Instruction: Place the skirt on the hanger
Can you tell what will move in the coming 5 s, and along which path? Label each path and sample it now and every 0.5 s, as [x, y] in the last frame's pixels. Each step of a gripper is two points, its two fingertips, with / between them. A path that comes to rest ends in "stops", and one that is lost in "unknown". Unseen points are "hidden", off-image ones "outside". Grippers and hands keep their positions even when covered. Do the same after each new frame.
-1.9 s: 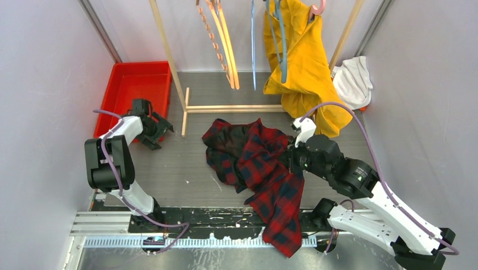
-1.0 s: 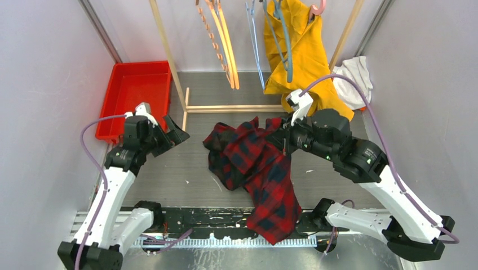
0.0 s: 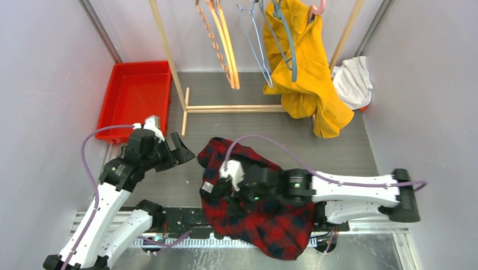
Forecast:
red plaid skirt: [254, 198] [254, 198] [254, 198] [254, 197] [247, 181] [225, 138] [226, 143] [231, 154] [227, 150] [224, 147] [223, 149]
robot's left gripper: [176, 162]/[194, 155] [188, 175]/[207, 172] [194, 192]/[212, 192] [207, 185]/[208, 185] [206, 164]/[206, 164] [184, 101]/[184, 101] [188, 165]/[189, 165] [189, 171]/[190, 171] [190, 153]/[191, 153] [167, 88]/[168, 88] [185, 162]/[186, 162]
robot's right gripper: [227, 212]/[234, 196] [253, 171]/[270, 163] [264, 169]/[279, 164] [267, 161]/[268, 161] [266, 139]/[266, 139] [267, 85]/[268, 85] [276, 156]/[276, 156] [274, 158]/[274, 158] [272, 140]/[272, 140] [278, 73]/[279, 73] [275, 156]/[275, 156]

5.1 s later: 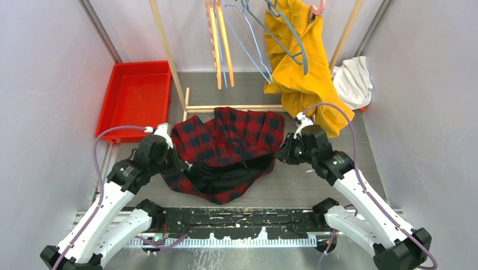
grey-blue plastic hanger: [285, 34] [277, 36] [274, 36] [285, 33] [294, 33] [296, 46] [300, 74] [290, 127] [273, 161] [270, 172] [264, 171]
robot's left gripper: [187, 166]/[187, 166] [188, 163]/[189, 162] [190, 161]/[190, 161] [191, 157]/[191, 157] [192, 158]/[193, 158] [193, 158]/[193, 158] [193, 158]/[194, 158] [194, 158]/[194, 158] [194, 155]/[194, 155] [195, 149]/[195, 149] [197, 143]/[197, 143]
robot's right gripper: [275, 155]/[277, 155] [282, 124]/[290, 124] [283, 60]/[298, 61] [266, 40]/[282, 42] [290, 25]/[292, 25] [289, 26]/[290, 26] [295, 69]/[297, 70] [291, 124]/[292, 124] [280, 165]/[281, 165] [278, 176]/[279, 176] [272, 176]/[272, 175]

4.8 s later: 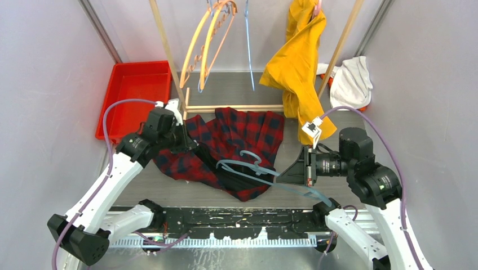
red plaid skirt: [223, 151] [223, 150] [223, 147] [224, 150] [223, 153] [221, 150] [213, 140] [218, 122] [213, 125] [205, 126] [209, 120]
grey-blue plastic hanger: [270, 176] [257, 165] [240, 157] [233, 152] [230, 151] [228, 147] [221, 132] [238, 115] [238, 110] [225, 111] [222, 112]
light blue wire hanger: [249, 45] [246, 43] [243, 44] [239, 38] [240, 41] [241, 38] [243, 41] stops
robot's left gripper: [195, 145]/[196, 145] [200, 141]/[201, 141] [208, 131]/[209, 131] [219, 142]/[219, 142] [214, 149]/[221, 149] [181, 143]/[195, 141] [166, 131]/[190, 121] [137, 118]/[159, 106] [138, 125]/[159, 114] [146, 122]/[165, 112] [176, 114]/[194, 101]
robot's right gripper: [276, 178]/[277, 177] [262, 167]/[263, 167] [242, 159]/[242, 159] [234, 153]/[235, 153] [229, 152]/[229, 152] [229, 152]/[229, 151] [230, 147]/[230, 146] [262, 143]/[261, 141] [291, 133]/[290, 131] [251, 130]/[251, 129] [241, 131]/[241, 130]

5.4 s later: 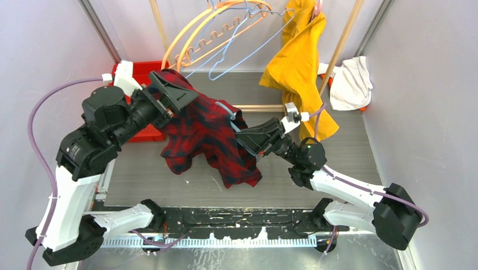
red plaid skirt: [207, 131] [207, 132] [204, 128] [196, 120] [195, 120] [197, 120] [201, 120] [209, 121] stops
grey-blue plastic hanger: [218, 116] [211, 119] [204, 119] [198, 118] [194, 119] [194, 119] [195, 118] [197, 113] [199, 104] [200, 105] [202, 109]
robot's left gripper: [183, 107]/[198, 93] [199, 106]/[215, 93] [212, 99]/[214, 98] [211, 105]/[213, 104] [209, 108]/[211, 108] [209, 107]/[211, 107] [210, 106]/[212, 106] [210, 99]/[212, 99] [212, 89]/[214, 89] [211, 90]/[213, 90] [215, 93]/[216, 92]
robot's right gripper: [234, 132]/[234, 131] [226, 137]/[226, 136] [220, 139]/[220, 138] [223, 146]/[223, 142] [233, 149]/[240, 141] [233, 150]/[244, 142] [229, 147]/[230, 146] [244, 145]/[244, 145] [250, 154]/[251, 154] [259, 149]/[259, 148] [260, 146]/[260, 146]

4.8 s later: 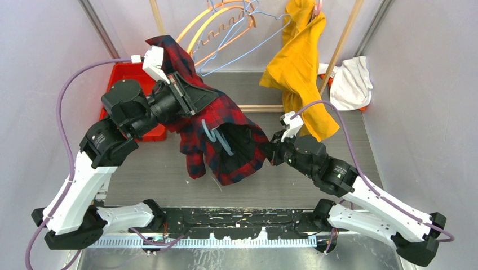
red plaid skirt: [211, 118] [212, 118] [216, 119] [215, 137] [212, 157] [212, 171] [219, 170] [225, 170] [228, 171] stops
grey-blue plastic hanger: [202, 109] [203, 109] [206, 104] [200, 115] [192, 128] [187, 140] [187, 145] [187, 150] [190, 151] [195, 151] [198, 151]
robot's left gripper: [214, 92]/[216, 92] [213, 92]/[214, 92] [217, 86]/[218, 86] [212, 83]/[213, 83] [194, 113]/[195, 111] [188, 131]/[189, 129] [191, 137]/[191, 136] [193, 135]/[193, 133] [198, 132]/[198, 130] [200, 131]/[199, 129] [202, 132]/[202, 130]
robot's right gripper: [261, 146]/[261, 145] [261, 146]/[261, 146] [263, 151]/[264, 151] [261, 150]/[262, 150] [229, 175]/[229, 175] [209, 200]/[209, 200] [205, 199]/[205, 199] [201, 200]/[205, 186] [209, 199]/[211, 181] [242, 156]/[251, 145] [233, 159]/[240, 147]

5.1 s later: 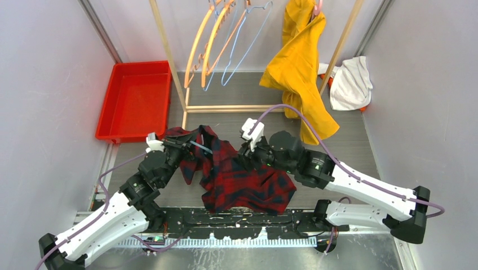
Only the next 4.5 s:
red plaid skirt: [231, 173] [232, 172] [234, 168] [237, 160] [249, 154] [266, 153] [288, 153] [315, 162] [315, 163] [313, 159]
grey-blue plastic hanger: [198, 151] [200, 149] [204, 144] [211, 136] [232, 128] [255, 126] [284, 124] [313, 132] [314, 132] [310, 126]
light blue wire hanger: [243, 41] [244, 42] [244, 42] [243, 42] [247, 43] [250, 43] [255, 41] [256, 39] [255, 42] [245, 43]
robot's left gripper: [202, 131]/[201, 130] [203, 131]/[203, 129] [206, 131]/[205, 129] [209, 124]/[208, 119] [225, 122]/[225, 106] [207, 122]/[212, 110] [194, 128]/[205, 119] [193, 130]/[206, 122] [195, 132]/[208, 123] [195, 133]/[208, 125]
robot's right gripper: [233, 158]/[241, 146] [229, 167]/[235, 154] [224, 166]/[228, 159] [229, 158]/[231, 155] [245, 152]/[247, 148] [264, 148]/[266, 145] [303, 145]/[305, 143] [325, 156]/[327, 154] [328, 155]/[331, 154] [319, 149]/[322, 147]

